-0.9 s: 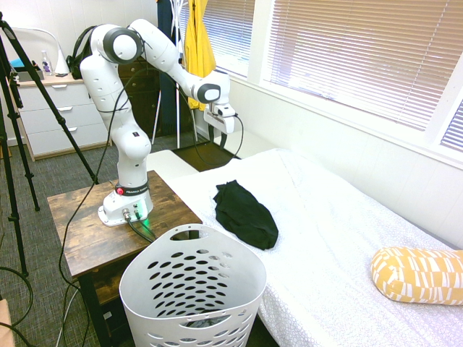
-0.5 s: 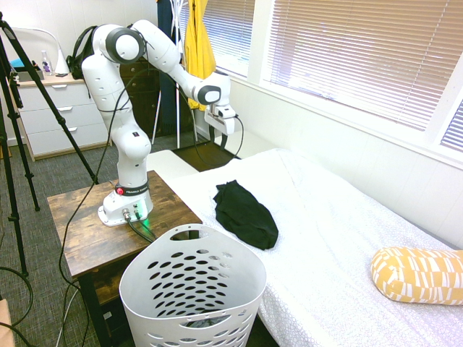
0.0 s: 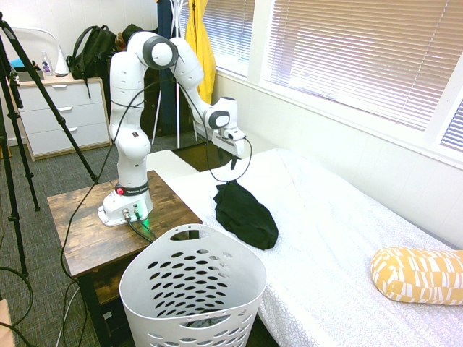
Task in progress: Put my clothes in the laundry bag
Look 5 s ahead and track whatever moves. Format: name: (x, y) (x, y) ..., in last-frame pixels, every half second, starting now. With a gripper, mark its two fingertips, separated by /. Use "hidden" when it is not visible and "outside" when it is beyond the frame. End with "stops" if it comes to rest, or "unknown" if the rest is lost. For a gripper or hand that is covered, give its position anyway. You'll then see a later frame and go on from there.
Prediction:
dark green garment: (246, 215) (246, 215) (246, 215) (246, 215) (246, 215) (245, 215) (245, 215) (245, 215) (245, 215) (242, 211) (241, 198)
gripper: (232, 168)/(222, 162) (245, 184)/(234, 178) (248, 194)/(236, 188) (247, 200)/(235, 194) (244, 203)/(232, 196) (242, 206)/(231, 199) (238, 207)/(232, 203) (236, 207)/(234, 205) (236, 200)/(236, 200) (235, 183)/(235, 182) (244, 156)/(244, 156)

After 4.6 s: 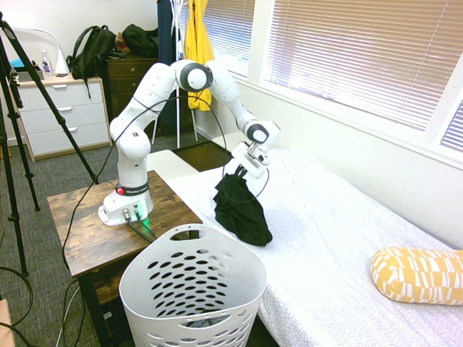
dark green garment: (242, 210) (241, 195) (241, 181) (233, 170) (206, 183) (187, 219) (184, 247) (184, 275) (190, 309) (193, 327) (193, 327)
gripper: (236, 180)/(235, 180) (246, 148)/(246, 148) (249, 122)/(249, 122) (240, 106)/(240, 106) (213, 109)/(212, 109) (189, 156)/(189, 156) (188, 200)/(188, 200) (190, 221)/(190, 221) (198, 223)/(191, 219) (233, 229)/(219, 223) (259, 194)/(245, 189)

